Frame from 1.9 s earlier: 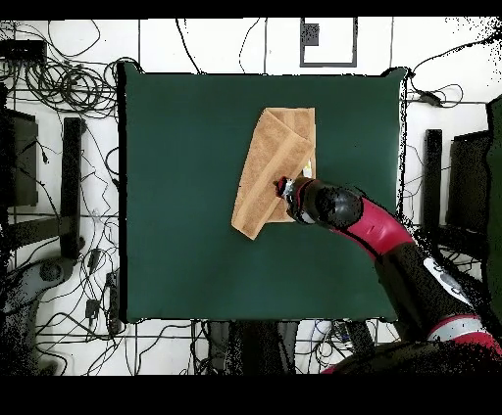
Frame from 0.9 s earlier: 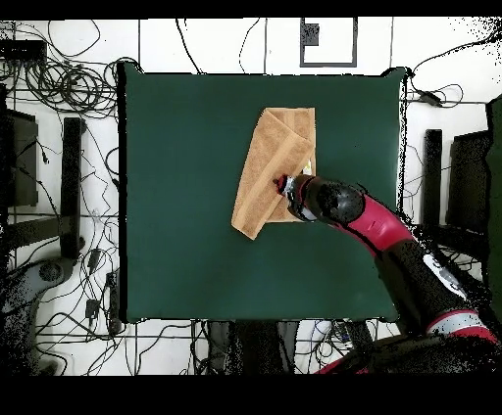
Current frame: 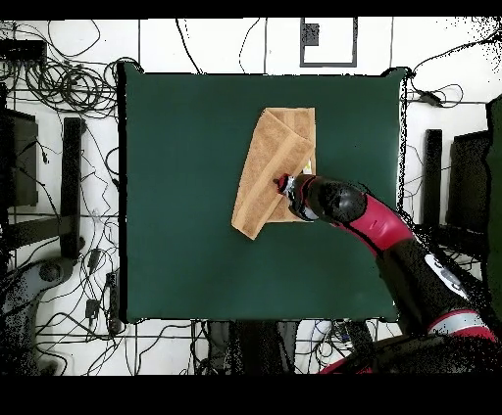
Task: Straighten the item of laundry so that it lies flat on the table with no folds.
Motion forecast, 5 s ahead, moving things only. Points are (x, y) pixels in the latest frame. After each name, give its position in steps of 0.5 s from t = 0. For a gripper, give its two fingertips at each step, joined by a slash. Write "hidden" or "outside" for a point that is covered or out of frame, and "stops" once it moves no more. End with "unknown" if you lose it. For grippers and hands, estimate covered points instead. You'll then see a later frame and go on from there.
gripper: (279, 180)/(291, 185) (285, 182)/(285, 182) (284, 181)/(284, 181) (282, 180)/(282, 180) (274, 174)/(274, 174) (257, 168)/(257, 168) (251, 169)/(251, 169) (249, 170)/(249, 170) (242, 171)/(242, 171) (237, 175)/(237, 175) (227, 173)/(227, 173)

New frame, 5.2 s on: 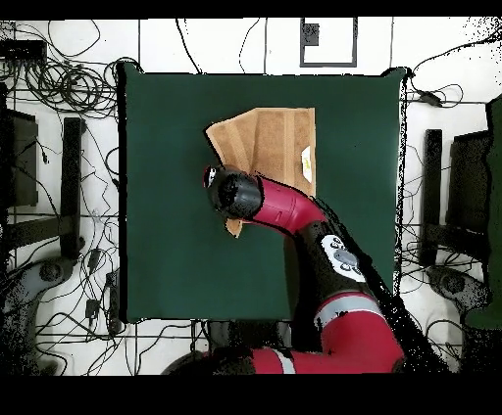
tan towel: (267, 168) (265, 168) (264, 168) (260, 168) (253, 169) (253, 168) (253, 168) (249, 170) stops
gripper: (226, 173)/(226, 173) (221, 171)/(221, 171) (221, 172)/(221, 172) (209, 175)/(209, 175) (199, 172)/(199, 172) (204, 166)/(204, 166) (205, 165)/(205, 165) (197, 158)/(211, 165) (192, 152)/(207, 160) (203, 148)/(218, 156) (240, 162)/(255, 168)

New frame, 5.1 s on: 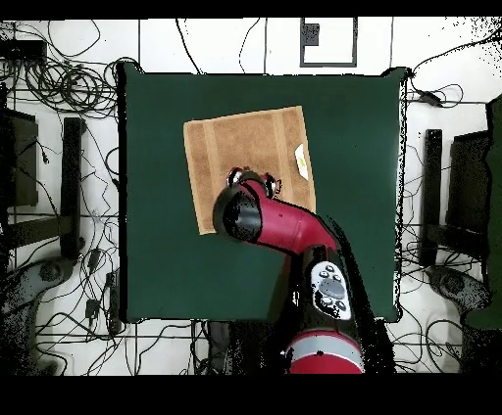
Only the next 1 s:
gripper: (252, 168)/(267, 173) (268, 178)/(283, 182) (271, 182)/(286, 185)

